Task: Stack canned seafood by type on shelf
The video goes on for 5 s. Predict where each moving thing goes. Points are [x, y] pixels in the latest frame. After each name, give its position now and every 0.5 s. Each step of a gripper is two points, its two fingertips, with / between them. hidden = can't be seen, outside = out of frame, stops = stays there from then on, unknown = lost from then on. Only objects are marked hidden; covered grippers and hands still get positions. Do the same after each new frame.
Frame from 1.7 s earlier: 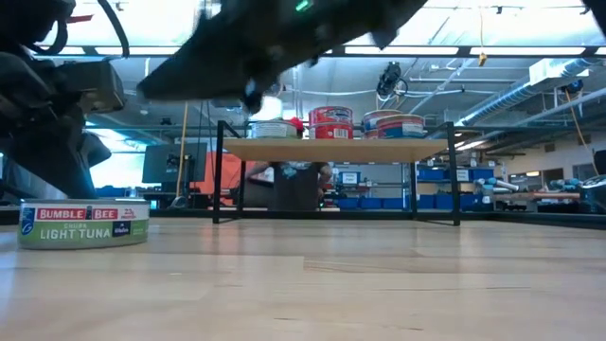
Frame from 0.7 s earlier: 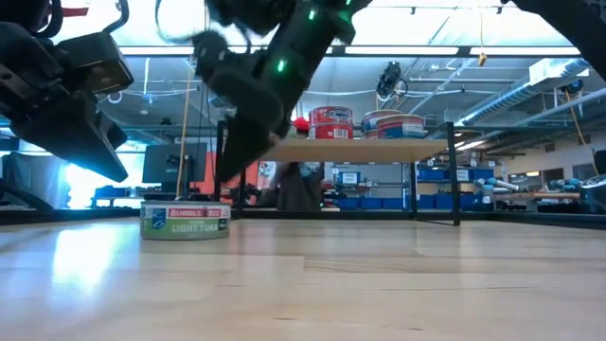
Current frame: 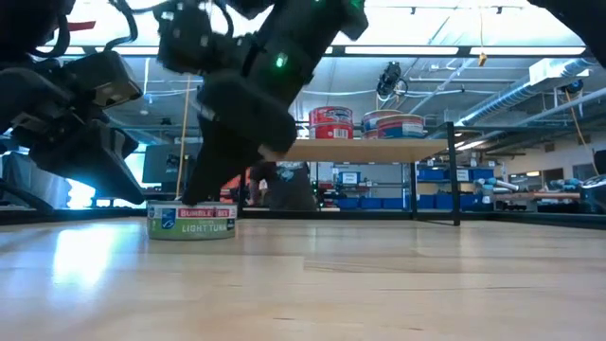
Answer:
green Bumble Bee tuna can: [192, 221] [199, 221] [206, 221] [213, 221] [219, 221] [225, 221] [225, 221] [226, 220] [227, 219] [227, 216] [222, 199]
robot's left gripper: [138, 201]/[138, 201] [146, 191]/[146, 191] [164, 144]/[164, 144] [165, 136]/[165, 136] [165, 135]/[165, 135] [165, 135]/[165, 134] [169, 136]/[169, 136] [192, 176]/[192, 176] [208, 201]/[208, 201] [213, 214]/[213, 214] [207, 220]/[207, 220]
robot's right gripper: [191, 200]/[194, 195] [202, 215]/[203, 211] [205, 199]/[205, 199] [212, 185]/[213, 185] [229, 214]/[228, 209] [236, 212]/[235, 212] [230, 170]/[230, 170] [233, 217]/[233, 217] [228, 225]/[228, 225] [230, 205]/[230, 205] [228, 165]/[228, 165]

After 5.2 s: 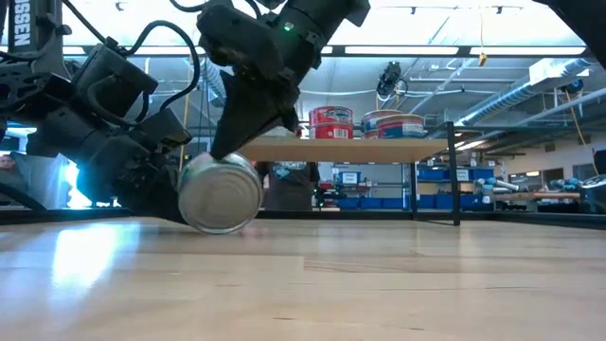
green Bumble Bee tuna can: [220, 192] [314, 219] [340, 219] [315, 220] [288, 222] [287, 222] [288, 212] [291, 197] [291, 195] [291, 195] [299, 196]
robot's left gripper: [206, 221]/[206, 221] [207, 211]/[207, 211] [209, 212]/[209, 212] [219, 201]/[219, 201] [228, 195]/[228, 195] [249, 187]/[249, 187] [277, 219]/[277, 219] [276, 224]/[276, 224] [269, 229]/[269, 229] [268, 228]/[268, 228] [285, 208]/[285, 208]
robot's right gripper: [220, 161]/[221, 161] [224, 164]/[227, 165] [334, 173]/[334, 172] [331, 207]/[331, 207] [303, 164]/[303, 164] [290, 192]/[290, 192] [294, 216]/[294, 216] [291, 174]/[291, 174] [304, 161]/[304, 161] [296, 165]/[296, 165] [285, 158]/[288, 157]

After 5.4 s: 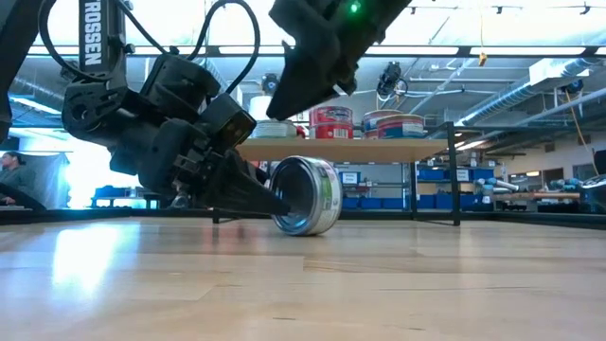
green Bumble Bee tuna can: [306, 196] [300, 196] [295, 196] [290, 196] [290, 196] [290, 196] [287, 196] [286, 196] [289, 196] [274, 119] [274, 100]
robot's left gripper: [284, 210]/[284, 210] [287, 204]/[287, 204] [288, 204]/[288, 204] [288, 205]/[288, 205] [289, 202]/[289, 202] [286, 205]/[285, 205] [283, 207]/[283, 207] [283, 208]/[283, 208] [283, 208]/[283, 208] [244, 151]/[244, 151] [233, 150]/[233, 149]
robot's right gripper: [271, 118]/[279, 120] [278, 114]/[293, 120] [297, 123]/[315, 129] [307, 128]/[330, 139] [303, 129]/[330, 139] [285, 168]/[314, 169] [292, 180]/[313, 177] [294, 185]/[310, 172] [296, 187]/[303, 180] [280, 117]/[284, 108] [278, 87]/[278, 74]

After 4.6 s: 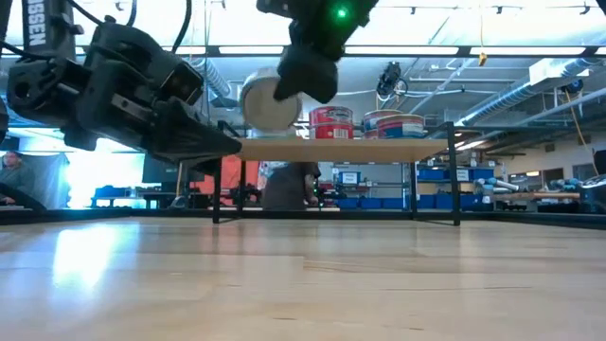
robot's right gripper: [278, 98]/[282, 87] [279, 94]/[279, 81] [283, 100]/[284, 87] [285, 102]/[285, 89] [287, 103]/[287, 91] [289, 106]/[289, 94] [282, 110]/[283, 96] [278, 115]/[280, 100] [281, 122]/[286, 106] [283, 123]/[288, 106] [284, 108]/[292, 94]

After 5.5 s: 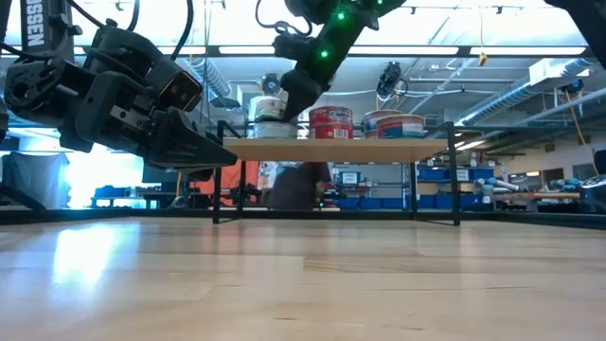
robot's left gripper: [232, 159]/[232, 159] [232, 161]/[231, 161] [231, 164]/[230, 164] [233, 157]/[233, 157] [241, 150]/[240, 150] [248, 141]/[247, 141] [255, 134]/[255, 134] [253, 147]/[253, 147] [252, 151]/[251, 151] stops
robot's right gripper: [285, 119]/[294, 111] [285, 107]/[293, 101] [307, 73]/[307, 73] [413, 103]/[413, 103] outside outside outside outside [566, 165]/[559, 166] [562, 180]/[550, 182] [562, 189]/[556, 191]

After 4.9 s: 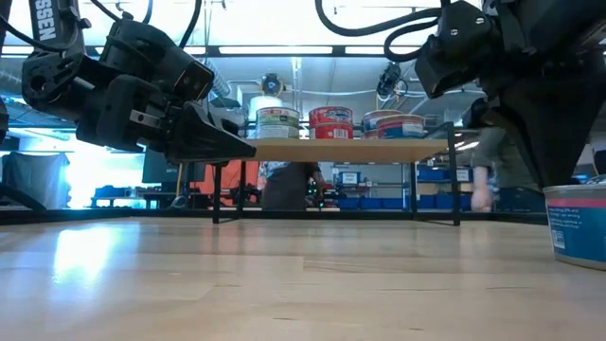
blue and pink salmon can: [597, 227] [602, 227] [602, 227] [584, 228] [526, 222] [459, 206] [446, 216] [443, 218] [443, 218] [442, 212] [441, 197]
robot's right gripper: [560, 189]/[554, 191] [567, 183]/[553, 187] [573, 185]/[556, 189] [571, 200]/[570, 200] [508, 188]/[508, 188] [461, 168]/[461, 168] [457, 182]/[459, 183] [443, 144]/[440, 153] [467, 198]/[460, 199] [461, 203]/[460, 202] [450, 166]/[450, 166]

